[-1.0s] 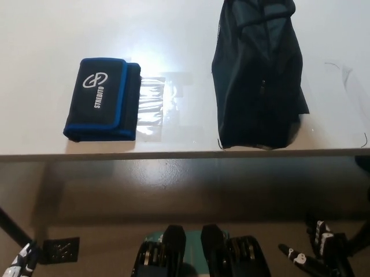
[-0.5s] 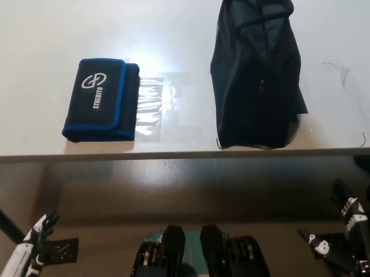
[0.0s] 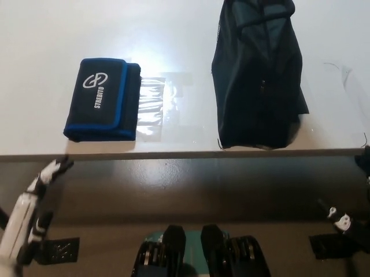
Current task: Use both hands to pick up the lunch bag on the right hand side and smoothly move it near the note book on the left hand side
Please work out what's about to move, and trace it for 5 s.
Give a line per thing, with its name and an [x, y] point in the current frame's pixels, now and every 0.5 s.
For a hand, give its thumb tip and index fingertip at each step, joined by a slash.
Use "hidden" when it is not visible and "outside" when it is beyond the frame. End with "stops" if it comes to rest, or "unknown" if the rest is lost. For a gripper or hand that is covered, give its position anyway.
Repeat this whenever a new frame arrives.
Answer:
dark fabric lunch bag: [258, 73] [258, 73] [258, 73] [258, 73] [258, 73] [255, 71] [240, 68] [212, 68] [181, 67] [157, 65] [162, 68]
left robot hand: [49, 213]/[67, 156] [97, 143]/[105, 87] [154, 86]/[165, 52] [175, 42]/[188, 37] [187, 29]/[202, 40] [200, 37]/[212, 52] [203, 40]/[212, 55] [176, 43]/[187, 53] [139, 48]/[153, 50] [111, 41]/[124, 39] [104, 45]/[115, 38]
right robot hand: [319, 201]/[367, 147] [322, 150]/[364, 95] [310, 133]/[354, 82] [300, 112]/[335, 72] [293, 95]/[324, 60] [280, 79]/[305, 51] [260, 70]/[275, 47] [233, 68]/[244, 45] [199, 63]/[210, 45] [167, 58]/[180, 39] [166, 69]/[193, 47]

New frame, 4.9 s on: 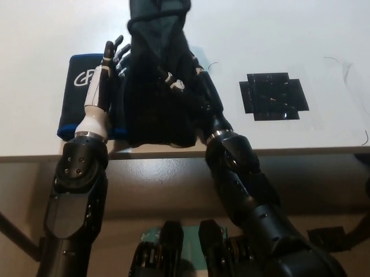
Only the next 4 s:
dark fabric lunch bag: [161, 68] [169, 70] stops
left robot hand: [109, 42]/[122, 36] [72, 64]/[71, 54] [42, 132]/[39, 109] [24, 222]/[22, 191] [24, 242]/[22, 218] [22, 224]/[18, 201] [18, 222]/[16, 201] stops
right robot hand: [159, 67]/[185, 46] [214, 85]/[243, 54] [280, 124]/[315, 88] [312, 176]/[352, 136] [303, 206]/[341, 171] [299, 196]/[332, 163] [298, 194]/[330, 163] stops

